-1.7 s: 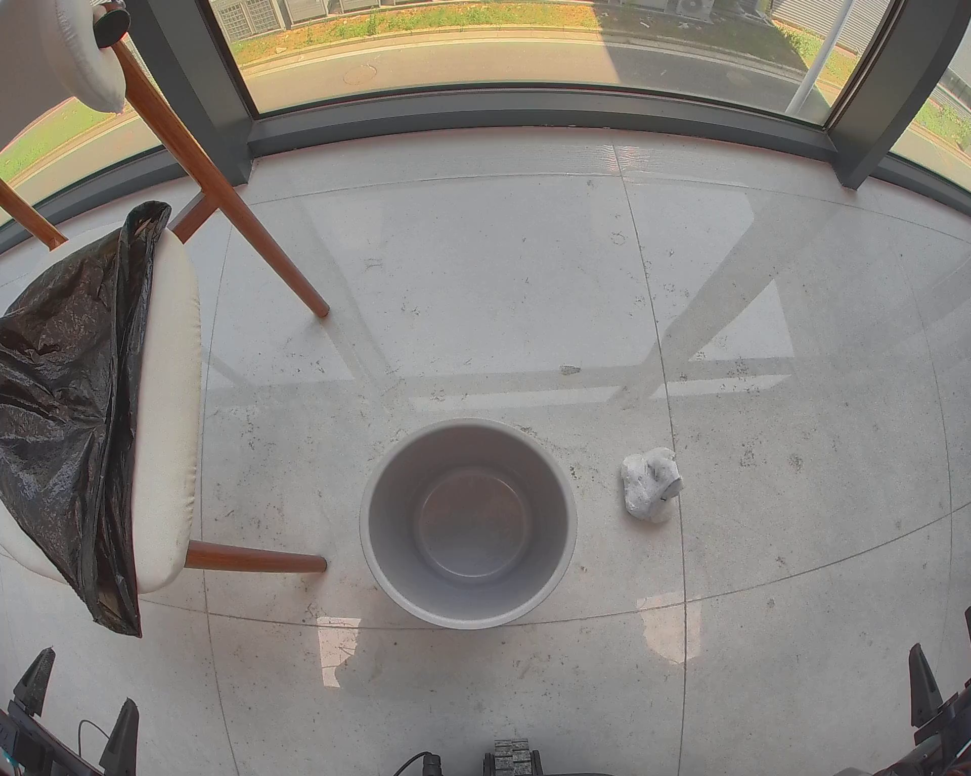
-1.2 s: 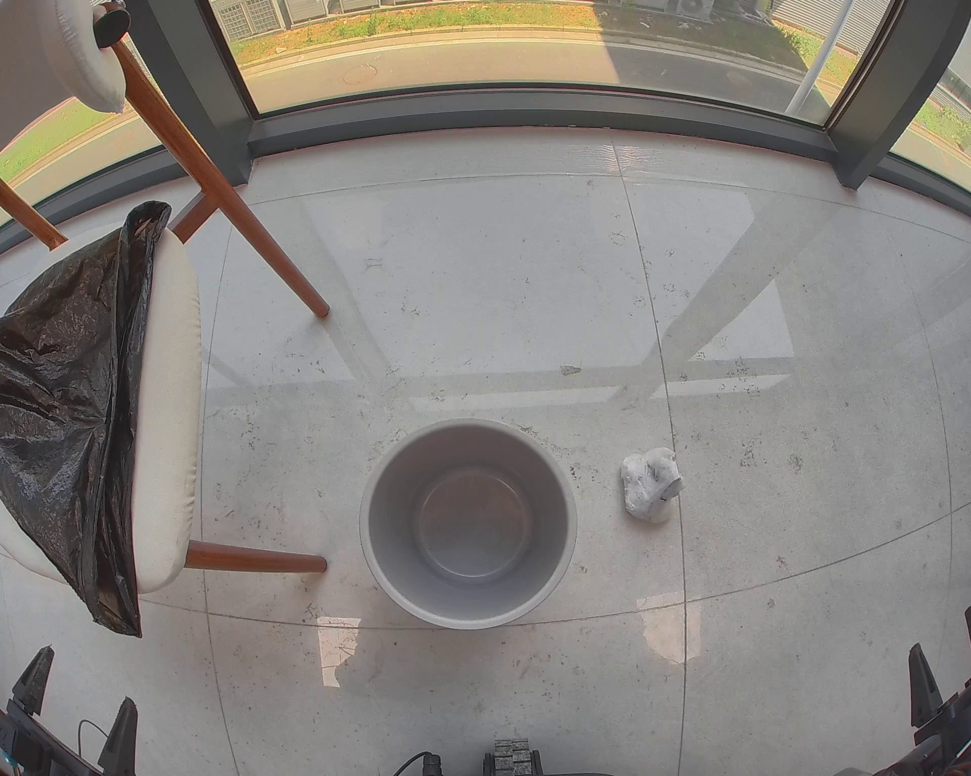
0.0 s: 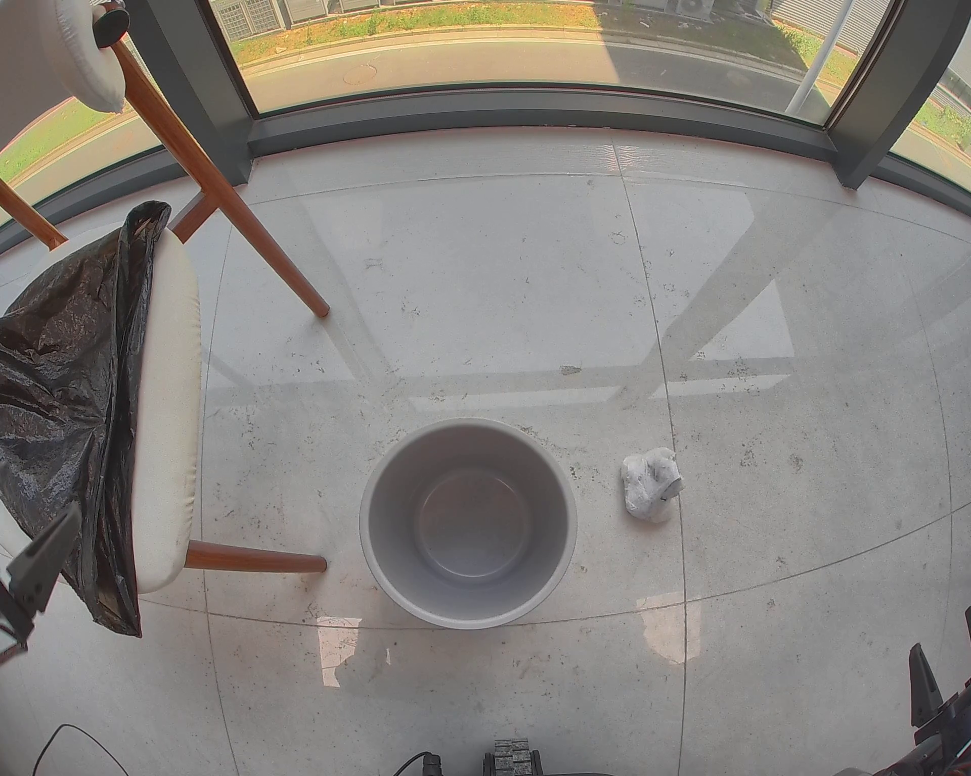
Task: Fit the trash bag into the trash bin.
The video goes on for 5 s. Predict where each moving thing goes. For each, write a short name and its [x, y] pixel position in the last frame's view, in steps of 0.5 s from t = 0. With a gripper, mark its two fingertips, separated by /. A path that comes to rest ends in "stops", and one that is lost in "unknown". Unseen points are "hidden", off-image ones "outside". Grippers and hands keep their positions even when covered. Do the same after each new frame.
black trash bag: [73, 415] [73, 415] [73, 415] [72, 415] [70, 415] [70, 418] [70, 421] [76, 427] [82, 440] [76, 455] [103, 419]
robot's left gripper: [5, 469]/[71, 507] [82, 382]/[151, 396] [106, 383]/[176, 395] [106, 383]/[177, 393] [97, 379]/[169, 386] [117, 388]/[136, 390] [133, 393]/[139, 393] [135, 373]/[138, 371] [132, 341]/[132, 335] [106, 309]/[102, 299] [92, 394]/[80, 383]

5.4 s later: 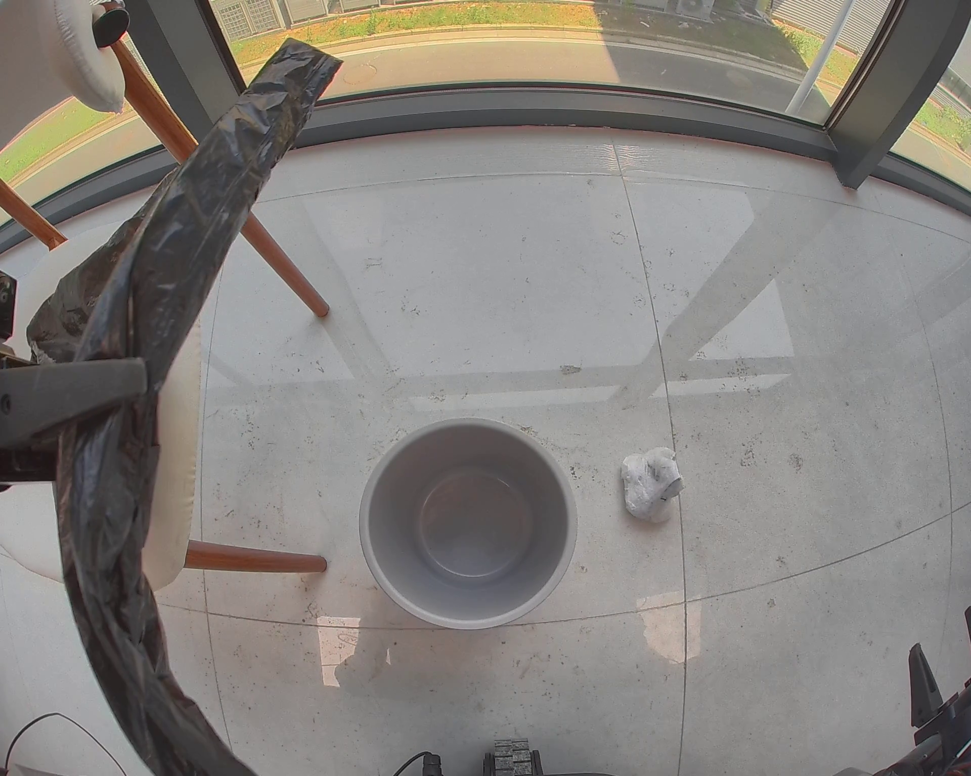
black trash bag: [140, 397] [255, 386] [398, 424] [554, 462] [561, 493] [490, 512] [448, 493] [439, 496] [431, 500] [441, 515] [451, 530]
robot's left gripper: [151, 363]/[141, 359] [331, 353]/[327, 347] [529, 375]/[529, 361] [682, 481]/[689, 474] [612, 533]/[616, 533] [524, 482]/[526, 479] [446, 440]/[445, 436] [387, 430]/[384, 427] [461, 456]/[463, 454] [490, 533]/[496, 535] [471, 560]/[479, 565]
robot's right gripper: [915, 649]/[966, 615] [915, 649]/[967, 614] [915, 649]/[967, 614] [915, 649]/[967, 615] [915, 649]/[967, 614] [915, 649]/[967, 614] [915, 649]/[967, 614] [915, 649]/[967, 614] [915, 649]/[967, 614] [947, 608]/outside [821, 615]/[839, 582]

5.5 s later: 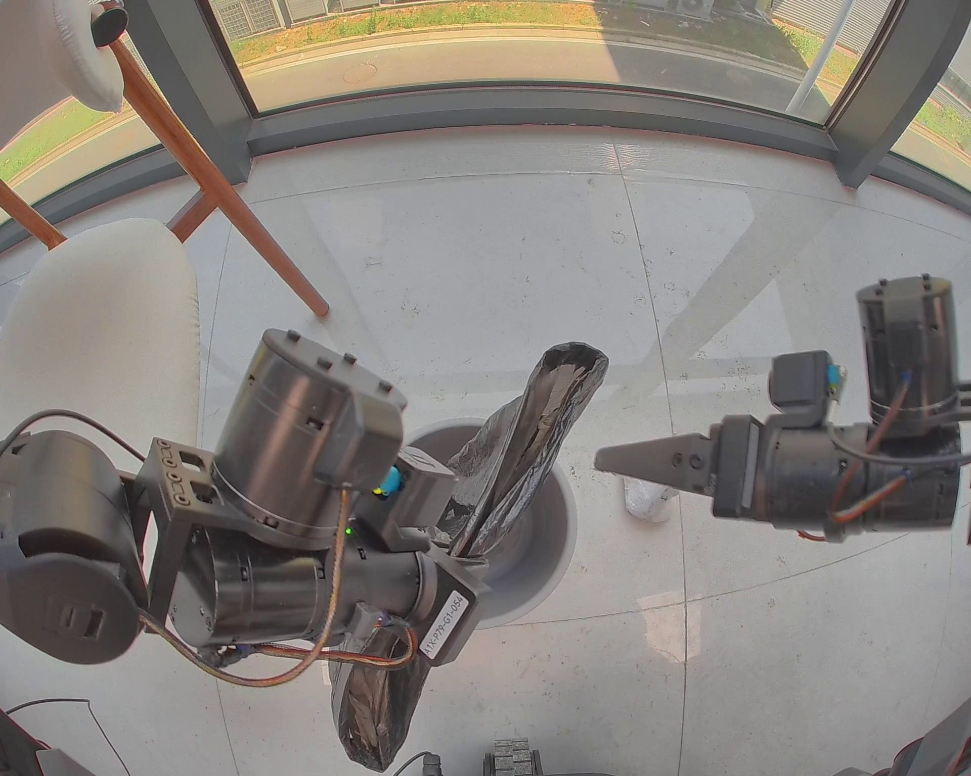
black trash bag: [461, 546] [463, 546] [464, 546] [473, 553] [489, 543] [519, 515] [514, 512] [516, 503] stops
robot's left gripper: [469, 559]/[477, 565] [469, 563]/[476, 569] [469, 562]/[476, 568] [472, 566]/[479, 572] [467, 547]/[511, 578] [426, 525]/[525, 591] [456, 558]/[554, 622] [472, 578]/[562, 635] [485, 549]/[577, 593] [471, 539]/[564, 581] [446, 516]/[541, 554]
robot's right gripper: [602, 468]/[676, 487] [541, 441]/[624, 465] [510, 471]/[596, 489] [539, 492]/[547, 493] [534, 481]/[537, 481] [537, 474]/[541, 474] [537, 470]/[541, 471] stops

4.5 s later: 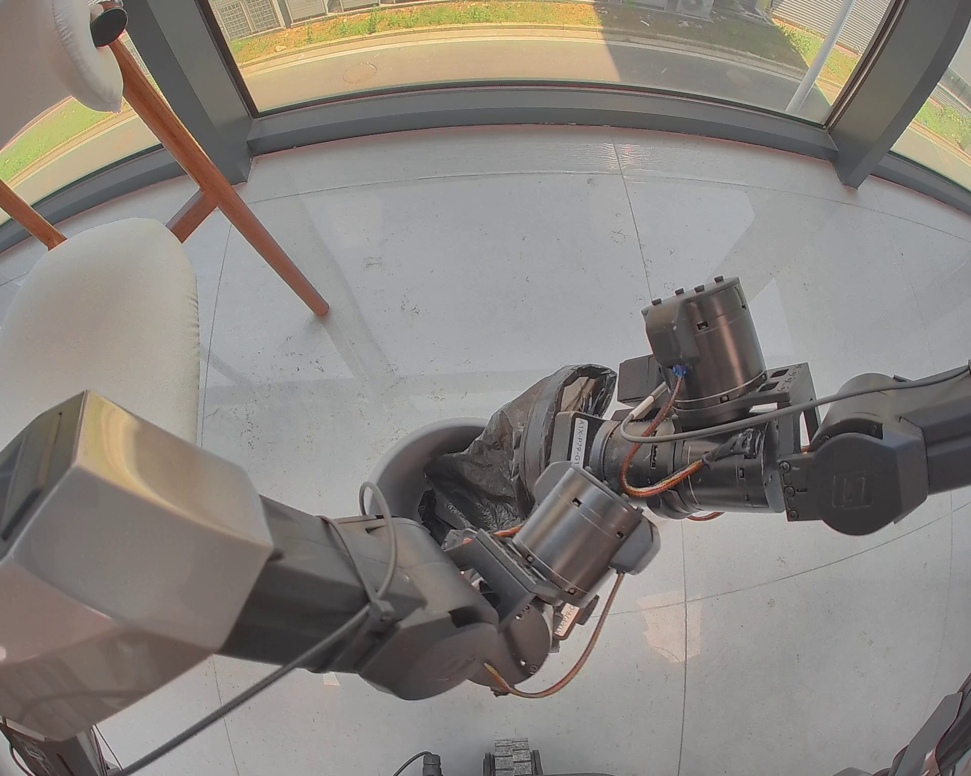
black trash bag: [519, 503] [519, 503] [520, 505] [523, 506] [525, 506] [524, 494] [523, 483] [518, 476] [510, 476] [497, 494] [487, 512]
robot's left gripper: [471, 539]/[564, 581] [446, 516]/[541, 554] [460, 524]/[519, 547] [492, 549]/[496, 551] [465, 536]/[470, 538] [485, 498]/[490, 500] [482, 490]/[487, 491] [474, 486]/[479, 487] [466, 479]/[471, 480] [432, 496]/[437, 497] [408, 528]/[413, 529]
robot's right gripper: [536, 465]/[540, 466] [537, 464]/[541, 464] [536, 462]/[540, 463] [544, 456]/[548, 457] [581, 449]/[585, 450] [606, 447]/[609, 447] [604, 444]/[607, 445] [602, 410]/[605, 411] [609, 414]/[612, 415] [612, 414]/[615, 415] [602, 455]/[605, 455]

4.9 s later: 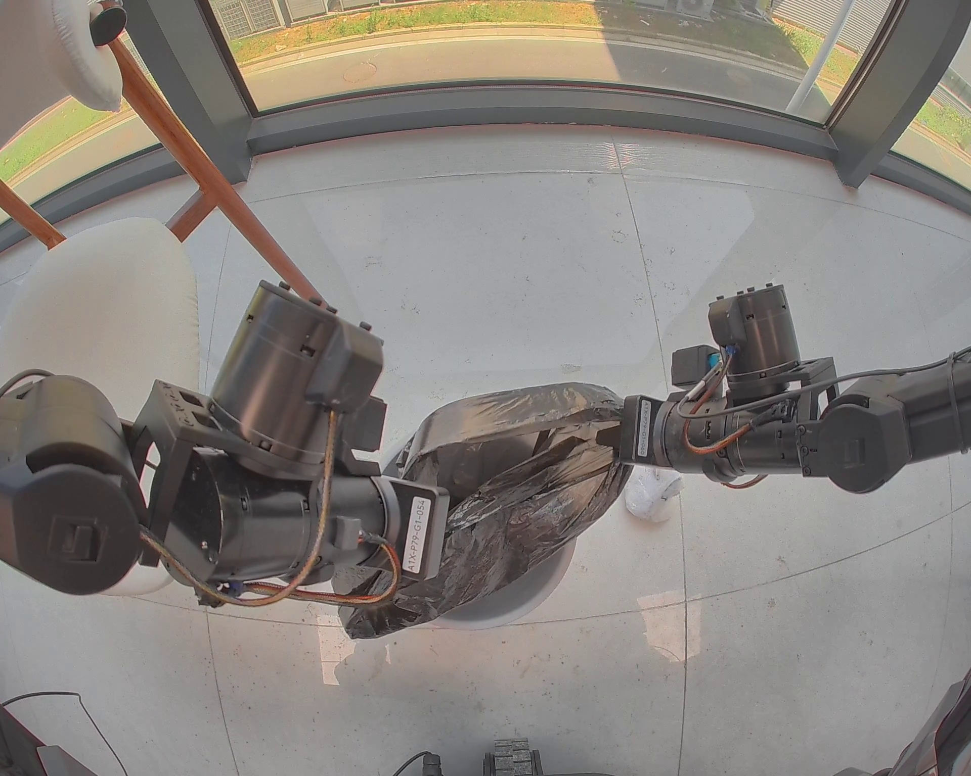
black trash bag: [487, 508] [487, 530] [479, 527] [477, 515] [476, 498] [478, 495] [479, 492] [477, 481] [482, 484] [508, 507] [505, 522]
robot's left gripper: [417, 510]/[422, 512] [426, 524]/[431, 525] [406, 483]/[411, 483] [419, 471]/[424, 471] [424, 440]/[428, 439] [423, 436]/[428, 436] [426, 431]/[431, 431] [428, 426]/[432, 425] [421, 428]/[425, 427] [414, 441]/[418, 440] [372, 465]/[376, 466]
robot's right gripper: [601, 442]/[603, 442] [613, 493]/[616, 492] [622, 485]/[625, 485] [599, 461]/[610, 460] [569, 526]/[636, 517] [509, 551]/[582, 576] [471, 553]/[544, 588] [453, 527]/[522, 562] [501, 539]/[504, 540] [581, 577]/[584, 578] [607, 586]/[610, 587]

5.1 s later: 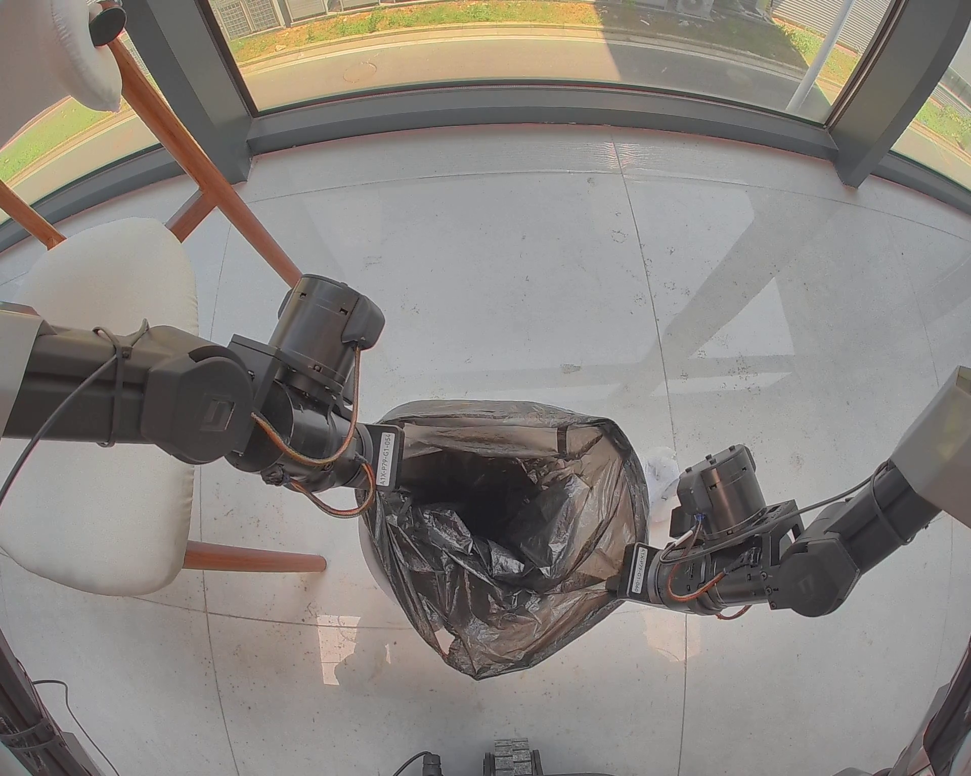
black trash bag: [502, 524] [488, 521] [473, 517] [464, 515] stops
crumpled white wad: [651, 485] [651, 485] [651, 485] [651, 485] [651, 485] [651, 485] [650, 485] [646, 487] [660, 450] [577, 471] [493, 492]
robot's left gripper: [365, 464]/[370, 465] [343, 459]/[347, 460] [313, 455]/[318, 456] [265, 470]/[348, 492] [256, 463]/[337, 480] [268, 448]/[355, 466] [302, 407]/[410, 434] [242, 382]/[357, 408] [187, 363]/[299, 373] [106, 338]/[208, 316] outside/[36, 379]
robot's right gripper: [609, 587]/[612, 588] [594, 540]/[658, 561] [615, 506]/[677, 532] [630, 502]/[691, 529] [641, 504]/[701, 532] [676, 487]/[732, 509] [661, 479]/[716, 496] [654, 471]/[671, 474] [674, 438]/[679, 439] [612, 401]/[618, 402] [512, 444]/[522, 445]

